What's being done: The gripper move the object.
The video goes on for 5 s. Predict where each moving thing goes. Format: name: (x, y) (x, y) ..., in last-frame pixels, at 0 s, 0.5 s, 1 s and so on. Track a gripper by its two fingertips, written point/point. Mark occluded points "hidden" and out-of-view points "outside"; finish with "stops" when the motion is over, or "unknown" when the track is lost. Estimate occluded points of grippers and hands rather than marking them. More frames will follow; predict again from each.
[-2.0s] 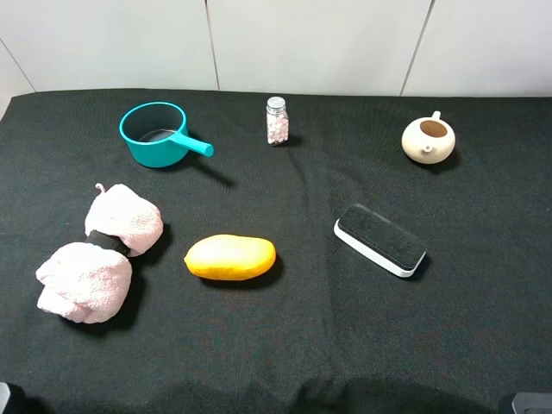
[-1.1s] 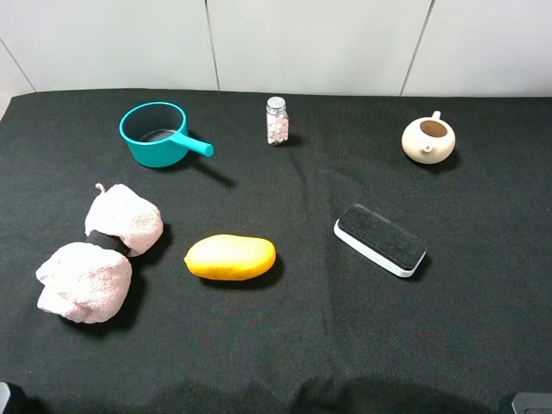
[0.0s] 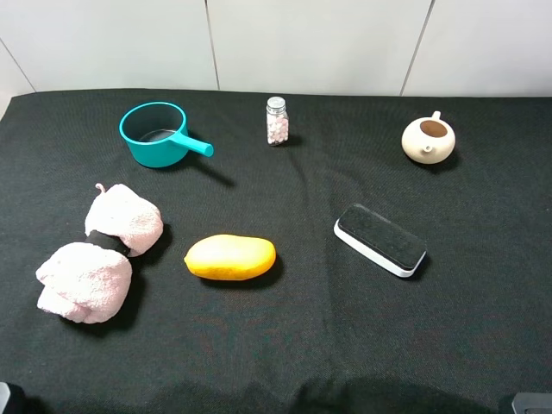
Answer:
black robot gripper: outside outside outside outside (489, 178)/(520, 148) (426, 190)/(458, 161) (384, 206)/(416, 176) (357, 225)/(389, 194) (351, 244)/(383, 212) (353, 253)/(384, 222) (358, 254)/(388, 223)

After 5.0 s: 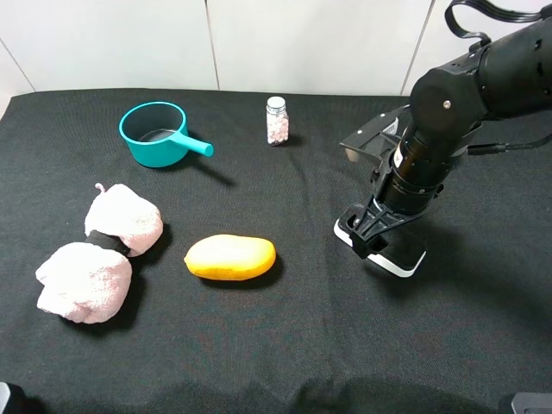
black robot gripper: (358, 254)/(388, 223) (358, 251)/(388, 221) (356, 256)/(386, 226) (353, 260)/(383, 230) (353, 260)/(383, 230) (352, 260)/(382, 230) (352, 260)/(382, 230) (352, 260)/(382, 230) (350, 260)/(381, 230) stops

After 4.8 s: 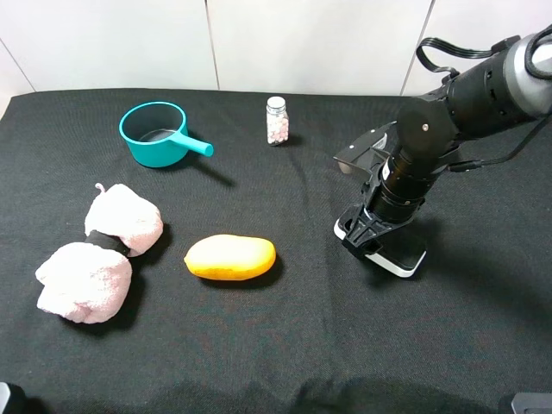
black and white board eraser: (380, 241) (382, 242) (385, 239) (393, 221) (407, 186) (421, 151) (415, 134) (402, 118) (391, 111) (386, 112) (384, 123)
black robot gripper: (354, 255)/(377, 233) (356, 255)/(378, 232) (358, 251)/(380, 228) (365, 232)/(388, 209) (377, 199)/(402, 176) (389, 167)/(415, 143) (382, 147)/(409, 123) (371, 128)/(398, 107) (364, 122)/(390, 103) (362, 121)/(386, 105) (361, 132)/(384, 116)

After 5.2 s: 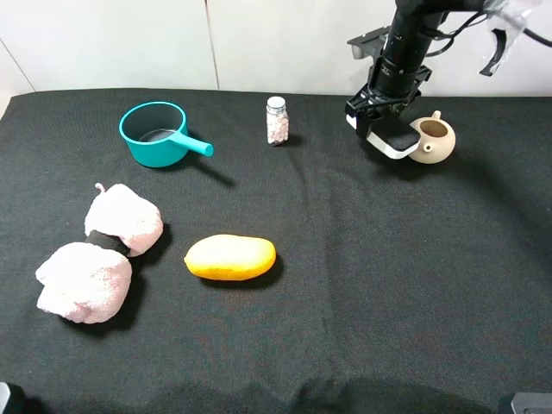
black and white board eraser: (383, 129) (379, 138) (379, 141) (379, 143) stops
black robot gripper: (361, 137)/(384, 122) (357, 147)/(381, 132) (359, 150)/(381, 135) (359, 153)/(381, 137) (359, 154)/(381, 139) (359, 154)/(381, 139) (360, 154)/(382, 138) (359, 153)/(388, 135) (358, 153)/(394, 131) (361, 144)/(402, 121) (371, 114)/(418, 92)

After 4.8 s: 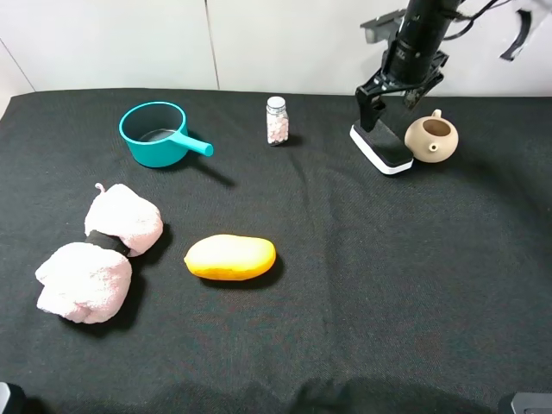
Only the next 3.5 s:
black robot gripper: (365, 129)/(409, 107) (380, 91)/(431, 69) (438, 75)/(502, 56) outside outside outside outside outside

